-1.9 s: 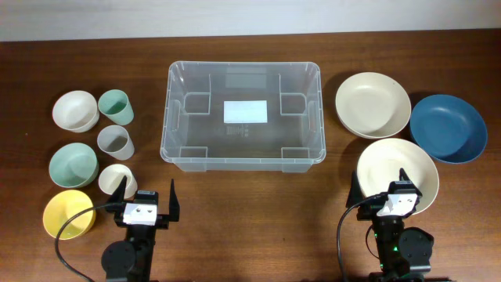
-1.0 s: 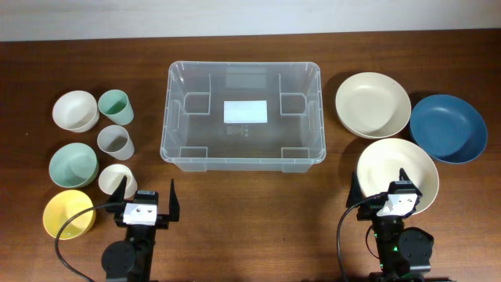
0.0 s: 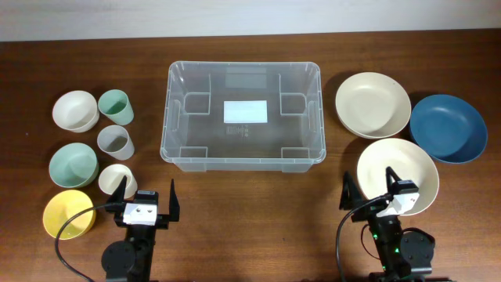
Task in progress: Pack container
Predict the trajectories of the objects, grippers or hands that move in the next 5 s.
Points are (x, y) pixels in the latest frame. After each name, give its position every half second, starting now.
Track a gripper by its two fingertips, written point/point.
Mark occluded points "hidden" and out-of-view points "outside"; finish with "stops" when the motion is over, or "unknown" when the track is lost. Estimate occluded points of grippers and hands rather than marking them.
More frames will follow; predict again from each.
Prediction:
large cream bowl: (398, 176) (398, 176) (398, 176) (398, 176) (398, 176) (398, 176) (398, 176) (397, 176) (397, 174) (396, 173) (360, 135)
large blue bowl: (448, 128) (448, 128) (448, 128) (448, 128) (448, 128) (448, 128) (448, 128) (450, 128) (454, 125) (459, 123) (459, 123)
robot's right gripper: (347, 172)/(385, 168) (383, 160)/(430, 166) (401, 163)/(436, 194) (434, 183)/(451, 225) (424, 188)/(440, 226) (416, 189)/(431, 219) (416, 194)/(425, 214) (421, 200)/(423, 205) (417, 205)/(417, 205) (409, 208)/(409, 208) (432, 189)/(432, 189)

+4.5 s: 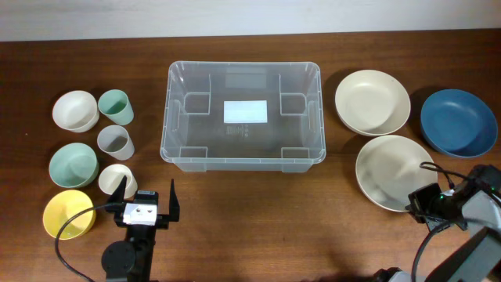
large cream bowl: (396, 173) (360, 135) (323, 98) (250, 83) (229, 88) (215, 102) (220, 114) (221, 118) stops
robot's right gripper: (409, 208)/(409, 208) (432, 189)/(432, 189) (419, 126)/(419, 126) (288, 98)/(288, 98) (265, 99)/(265, 99) (251, 112)/(251, 112) (252, 120)/(254, 120) (252, 121)/(255, 123) (248, 120)/(258, 124) (261, 97)/(285, 103) (405, 63)/(434, 95)

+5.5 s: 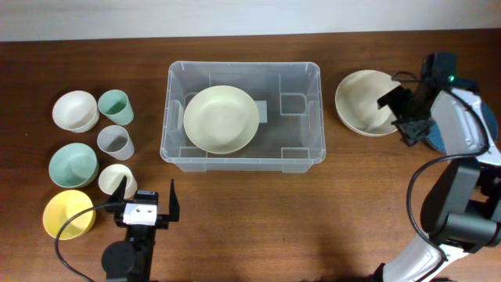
large beige bowl: (373, 103) (373, 103) (370, 103) (359, 104) (382, 69) (284, 73) (214, 86) (217, 103) (220, 116) stops
robot's right gripper: (381, 108)/(401, 135) (374, 121)/(387, 139) (373, 127)/(381, 138) (376, 131)/(376, 131) (409, 86)/(409, 86) (324, 57)/(324, 57) (252, 93)/(252, 93) (250, 108)/(251, 108) (244, 109)/(257, 112) (244, 104)/(270, 109) (395, 21)/(436, 46)

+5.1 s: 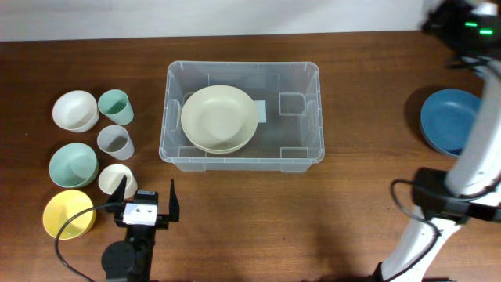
large blue bowl: (459, 123) (459, 123) (459, 123) (459, 123) (459, 123) (440, 118) (435, 74) (322, 38) (230, 81) (215, 100) (218, 114)
robot's right gripper: (430, 22)/(467, 53) (459, 109)/(485, 142) (447, 132)/(470, 164) (442, 138)/(459, 170) (442, 143)/(454, 171) (451, 150)/(451, 150) (449, 101)/(449, 101) (346, 52)/(346, 52) (253, 90)/(253, 90) (248, 106)/(249, 106) (240, 109)/(257, 114)

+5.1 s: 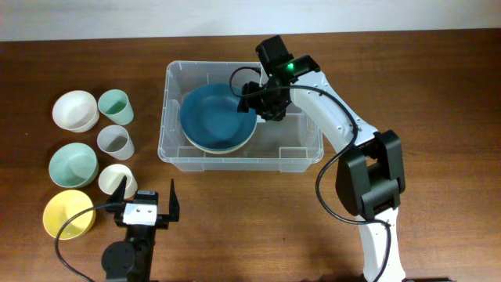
robot's right gripper: (238, 109)/(258, 114) (250, 104)/(276, 107) (285, 74)/(326, 74) (336, 78)/(393, 77) (445, 73)/(499, 98) (419, 72)/(465, 90) (390, 78)/(436, 82) (411, 87)/(456, 94) (427, 112)/(467, 128) stops

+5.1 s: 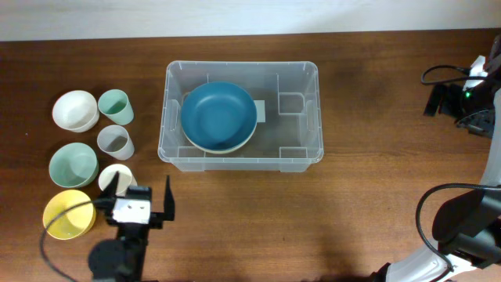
small yellow bowl: (69, 215) hidden hidden (69, 215) (69, 215) (69, 215) (69, 215) (69, 215) (69, 215) (67, 212) (61, 205)
robot's left gripper: (119, 173)/(167, 177) (60, 169)/(118, 160) (48, 190)/(101, 167) (27, 231)/(55, 188) (31, 270)/(35, 224) (49, 269)/(55, 227) (48, 260)/(53, 222) (61, 246)/(69, 216) (68, 251)/(75, 226) (70, 242)/(72, 234) (64, 234)/(64, 234)

